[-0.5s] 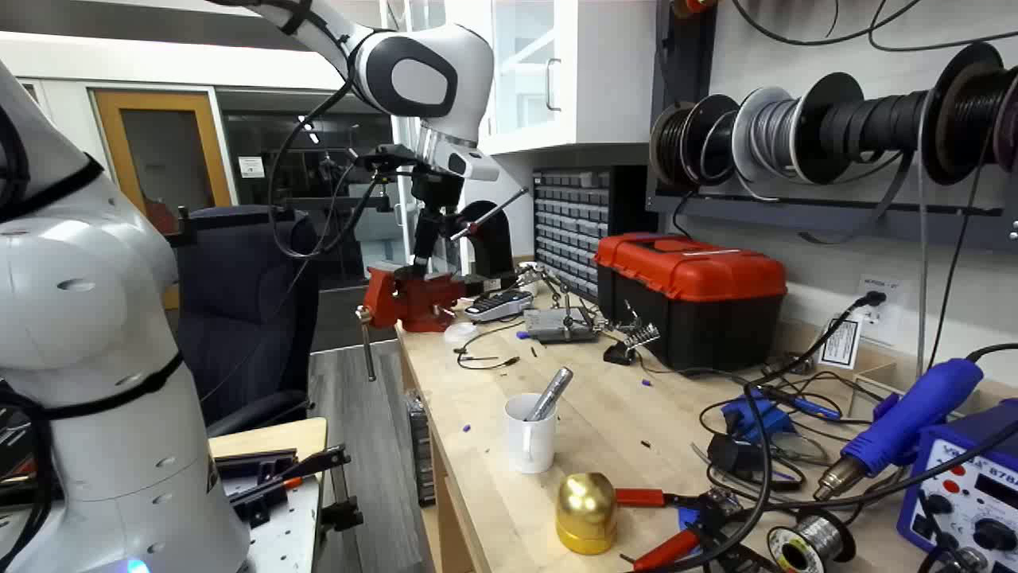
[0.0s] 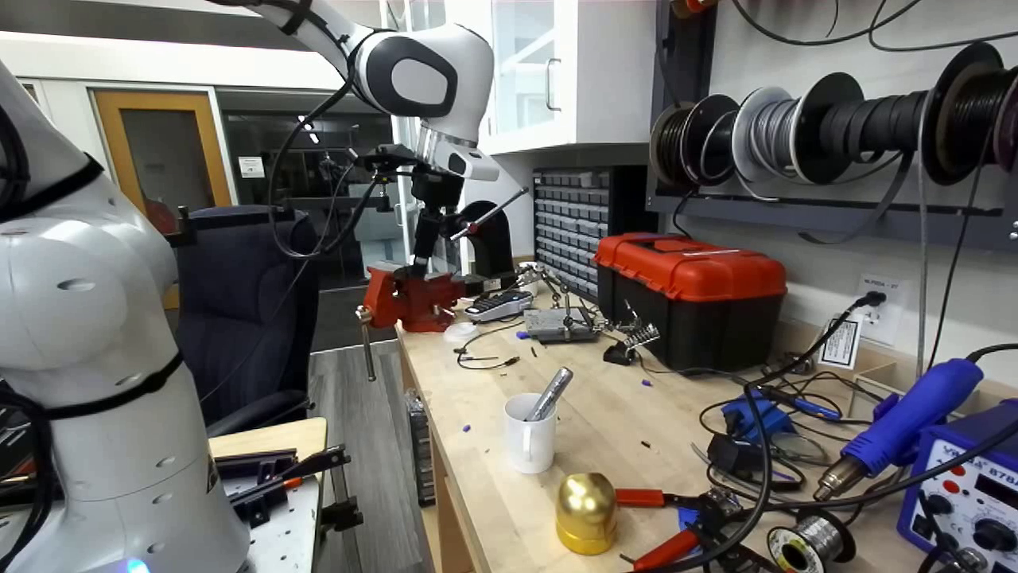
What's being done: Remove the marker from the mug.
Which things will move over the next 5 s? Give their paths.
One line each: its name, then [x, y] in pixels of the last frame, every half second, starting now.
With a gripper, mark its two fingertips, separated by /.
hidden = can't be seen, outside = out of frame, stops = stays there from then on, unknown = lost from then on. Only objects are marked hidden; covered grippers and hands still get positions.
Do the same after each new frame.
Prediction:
gripper: [419, 275]/[423, 257] [422, 276]/[426, 257] [455, 276]/[461, 256] [489, 278]/[499, 260] [517, 288]/[526, 272] [524, 293]/[532, 276] [526, 308]/[535, 290] [541, 330]/[549, 310] [550, 350]/[557, 329] [558, 373]/[564, 351] [561, 393]/[568, 371]

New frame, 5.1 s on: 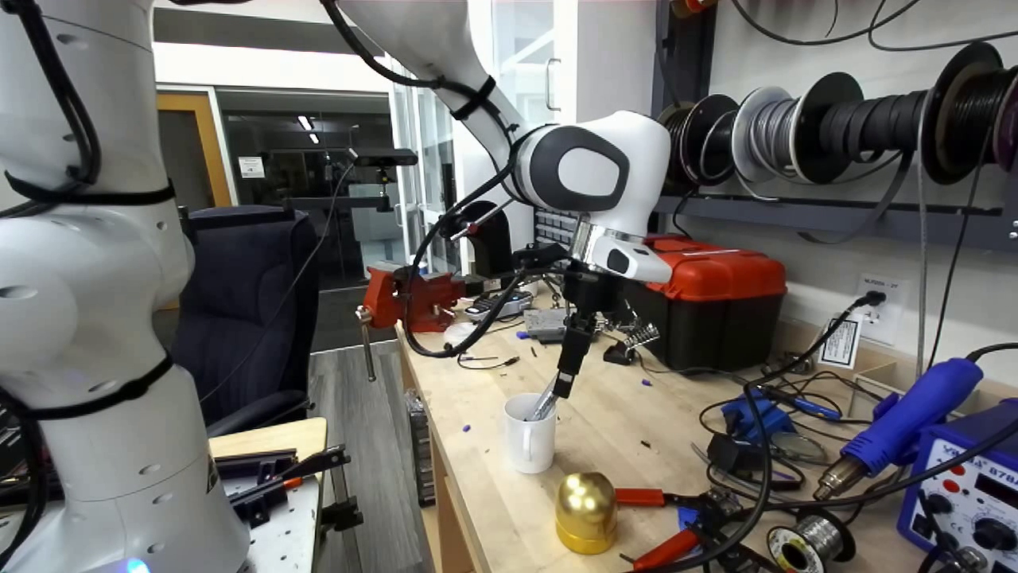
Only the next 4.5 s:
grey marker with black cap: [541, 409] [537, 406] [533, 402] [528, 389] [520, 337] [505, 287] [512, 291] [531, 323] [547, 363] [560, 395]
gripper: [561, 396]/[567, 377] [563, 395]/[565, 389] [564, 395]/[565, 391] [556, 382]/[558, 378] [548, 324]/[549, 321] [522, 258]/[522, 257] [540, 281]/[539, 279] [553, 314]/[551, 312] [552, 331]/[549, 328] [556, 339]/[548, 331]

